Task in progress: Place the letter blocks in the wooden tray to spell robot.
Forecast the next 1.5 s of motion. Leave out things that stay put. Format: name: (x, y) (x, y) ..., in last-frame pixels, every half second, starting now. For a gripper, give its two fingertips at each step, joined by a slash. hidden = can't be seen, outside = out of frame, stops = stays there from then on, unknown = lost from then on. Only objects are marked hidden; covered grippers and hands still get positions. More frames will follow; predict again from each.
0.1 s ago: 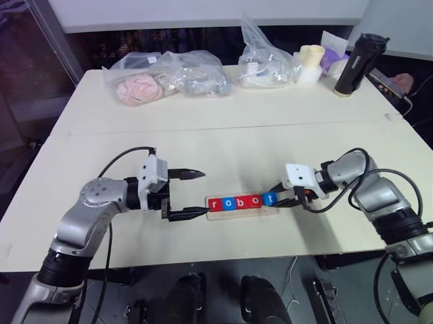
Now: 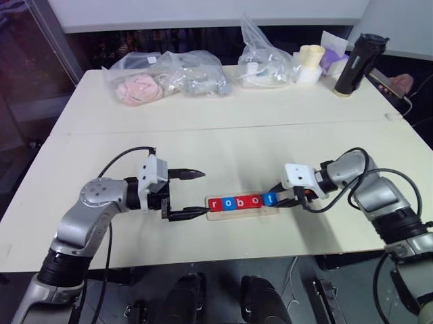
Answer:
right gripper: (267, 193)/(272, 206) (268, 183)/(272, 202) (269, 173)/(272, 198) (269, 168)/(271, 196)

